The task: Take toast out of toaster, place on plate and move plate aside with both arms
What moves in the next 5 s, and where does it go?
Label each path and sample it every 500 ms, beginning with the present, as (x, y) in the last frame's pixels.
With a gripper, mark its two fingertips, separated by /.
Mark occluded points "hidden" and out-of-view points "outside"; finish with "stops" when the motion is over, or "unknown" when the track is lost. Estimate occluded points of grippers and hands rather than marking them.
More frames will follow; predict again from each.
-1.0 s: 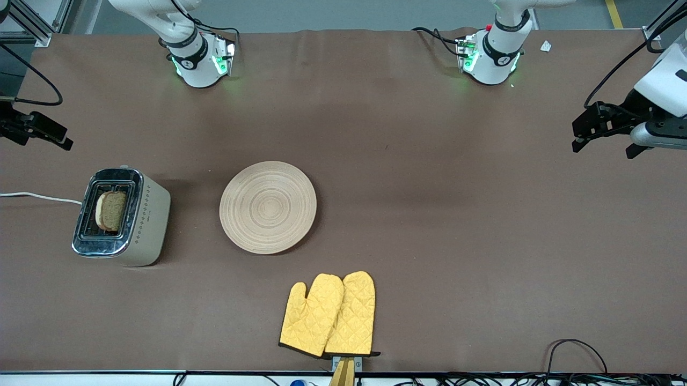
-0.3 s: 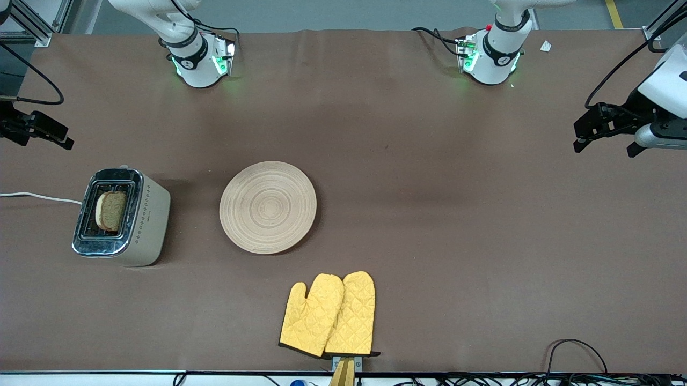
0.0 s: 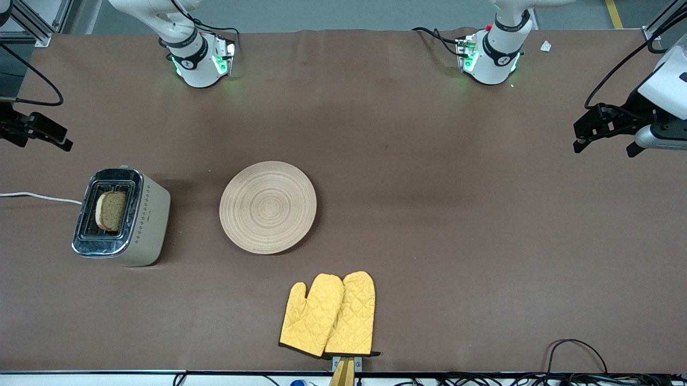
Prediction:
slice of toast: (111, 211) (111, 211) (111, 211) (111, 211) (127, 209) (152, 204) (207, 203) (269, 202) (256, 196) stops
robot's left gripper: (577, 149)/(626, 154) (577, 150)/(626, 154) (577, 149)/(625, 154) (577, 149)/(625, 154) (576, 148)/(624, 152) (575, 147)/(623, 151) (575, 146)/(623, 150) (571, 149)/(618, 153) (563, 152)/(604, 156) (463, 180)/(487, 184) (351, 201)/(371, 203)
robot's right gripper: (27, 144)/(68, 148) (64, 184)/(100, 187) (78, 202)/(114, 201) (86, 207)/(114, 206) (99, 208)/(105, 208) (126, 191)/(129, 191) (215, 209)/(216, 209) (257, 197)/(259, 197) (239, 190)/(243, 190) (205, 193)/(226, 192) (108, 206)/(137, 203)

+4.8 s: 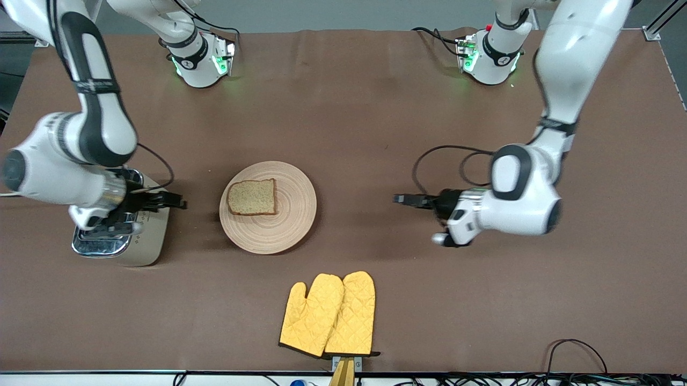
slice of toast: (252, 197) (252, 197) (252, 197) (257, 202) (280, 207) (375, 214) (445, 217) (468, 215) stops
round wooden plate: (268, 207) (268, 207) (268, 207) (271, 212) (294, 218) (392, 227) (463, 229) (486, 227) stops
robot's left gripper: (395, 197)/(415, 200) (317, 202)/(338, 205) (303, 205)/(320, 207) (302, 204)/(304, 204) (325, 221)/(327, 222) (436, 237)/(437, 238) (518, 234)/(518, 235) (529, 230)/(529, 230) (538, 229)/(540, 236) (544, 237)/(566, 256) (522, 208)/(564, 219)
robot's right gripper: (160, 208)/(185, 205) (42, 192)/(78, 190) (14, 150)/(59, 153) stops

